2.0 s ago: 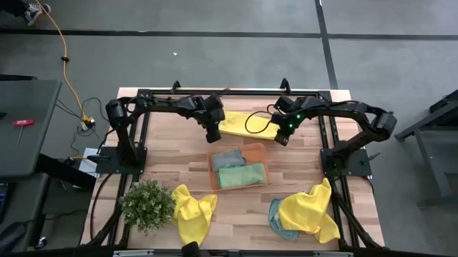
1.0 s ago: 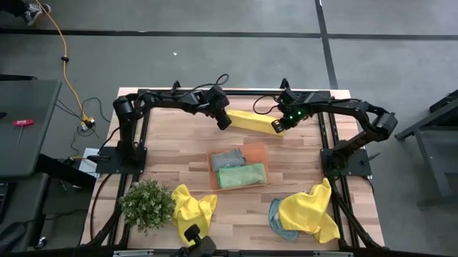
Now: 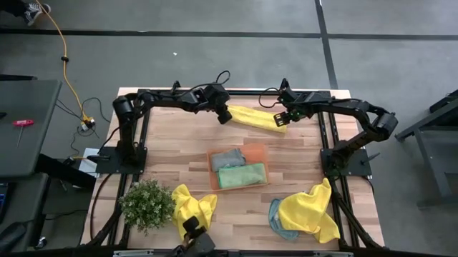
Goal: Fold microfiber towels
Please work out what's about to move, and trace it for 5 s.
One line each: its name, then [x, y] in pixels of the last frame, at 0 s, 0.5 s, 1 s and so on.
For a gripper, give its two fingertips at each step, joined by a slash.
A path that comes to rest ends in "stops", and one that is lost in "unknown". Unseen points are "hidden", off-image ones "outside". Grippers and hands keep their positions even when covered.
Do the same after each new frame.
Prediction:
yellow microfiber towel: [256, 119] [256, 119] [256, 119] [257, 119] [268, 128] [269, 129] [265, 129] [262, 130] [259, 129] [254, 130] [252, 130]
robot's left gripper: [225, 102]/[227, 106] [227, 100]/[230, 106] [229, 101]/[232, 107] [228, 100]/[231, 106] [235, 117]/[237, 122] [239, 121]/[240, 125] [235, 139]/[235, 139] [234, 130]/[234, 130] stops
robot's right gripper: [285, 120]/[293, 117] [286, 129]/[294, 128] [281, 125]/[289, 129] [284, 127]/[286, 128] [305, 134]/[305, 134] [292, 117]/[292, 117] [290, 120]/[290, 120] [282, 122]/[282, 122] [279, 122]/[279, 122] [256, 123]/[256, 123] [245, 127]/[245, 127]

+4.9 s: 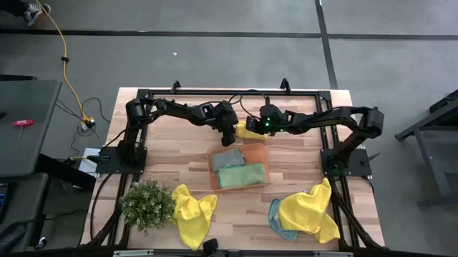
yellow microfiber towel: [252, 130] [251, 130] [252, 129] [251, 129] [253, 129] [257, 123] [249, 126] [228, 145] [230, 156] [239, 159] [244, 158]
robot's left gripper: [235, 133]/[235, 133] [235, 133]/[235, 133] [235, 133]/[235, 133] [235, 133]/[235, 133] [235, 133]/[235, 133] [225, 110]/[225, 110] [215, 78]/[215, 78] stops
robot's right gripper: [247, 128]/[247, 128] [245, 120]/[250, 121] [269, 130]/[277, 130] [260, 131]/[266, 133] [259, 131]/[264, 133] [268, 121]/[268, 121] [254, 119]/[254, 119] [227, 144]/[227, 144] [236, 153]/[236, 153] [253, 159]/[253, 159] [259, 152]/[259, 152]

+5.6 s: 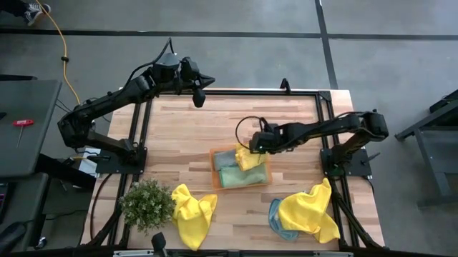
yellow microfiber towel: [309, 213] [309, 213] [309, 213] [309, 213] [309, 213] [309, 213] [309, 213] [309, 213] [309, 213] [309, 212] [301, 140]
robot's right gripper: [261, 148]/[268, 147] [252, 148]/[254, 147] [253, 157]/[253, 157] [251, 148]/[251, 148] [293, 160]/[293, 159] [316, 176]/[325, 173] [322, 186]/[332, 182] [323, 181]/[333, 180] [320, 182]/[331, 183] [322, 179]/[323, 179] [311, 117]/[311, 117]

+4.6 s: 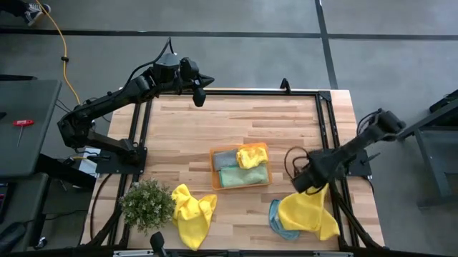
yellow microfiber towel: [252, 157] [252, 157] [252, 157] [252, 157] [255, 164] [256, 168] stops
yellow microfiber towel: [309, 211] [299, 123] [278, 114] [254, 128] [257, 134] [259, 139] [255, 136] stops
robot's left gripper: [214, 79]/[214, 79] [214, 79]/[214, 79] [213, 79]/[213, 79] [214, 102]/[214, 102] [217, 116]/[217, 116] [220, 110]/[220, 110] [224, 110]/[224, 111] [225, 120]/[227, 127] [221, 125]/[223, 132] [223, 126]/[226, 134] [225, 129]/[225, 129]
robot's right gripper: [318, 173]/[319, 173] [314, 105]/[314, 105] [284, 83]/[284, 83] [243, 109]/[243, 109] [257, 147]/[257, 147] [248, 129]/[248, 129] [243, 115]/[243, 115] stops

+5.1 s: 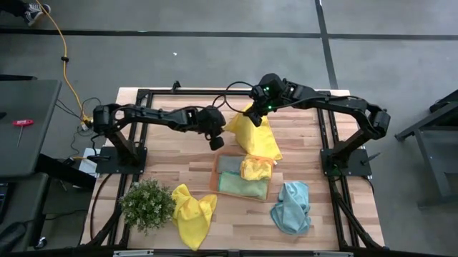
yellow microfiber towel: [255, 136] [241, 129] [235, 132] [232, 127] stops
robot's left gripper: [223, 131]/[224, 131] [209, 105]/[209, 105] [223, 117]/[223, 117] [213, 91]/[213, 91] stops
robot's right gripper: [244, 114]/[244, 114] [252, 102]/[252, 102] [261, 107]/[262, 106] [252, 113]/[253, 110] [229, 137]/[230, 133] [226, 143]/[226, 139] [223, 152]/[223, 147] [226, 147]/[225, 142] [225, 144]/[225, 139] [227, 144]/[227, 139] [229, 144]/[229, 144]

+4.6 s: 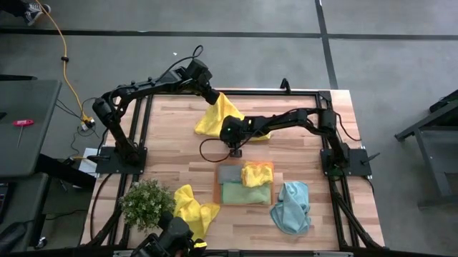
yellow microfiber towel: [229, 123] [230, 124] [228, 110] [235, 95] [239, 84] [239, 93] [240, 112] [240, 122] [239, 129] stops
robot's left gripper: [211, 91]/[211, 91] [211, 91]/[211, 91] [204, 84]/[204, 84] [199, 72]/[199, 72] [191, 61]/[191, 61] [191, 82]/[191, 82] [194, 133]/[194, 133] [192, 151]/[192, 151] [196, 123]/[196, 123] [199, 113]/[199, 113] [200, 110]/[200, 110]
robot's right gripper: [227, 145]/[227, 140] [231, 144]/[231, 143] [248, 109]/[248, 109] [277, 79]/[277, 79] [285, 70]/[285, 70] [285, 88]/[285, 88] [284, 124]/[284, 124] [281, 149]/[281, 149] [282, 126]/[282, 126] [279, 125]/[279, 125] [279, 123]/[279, 123]

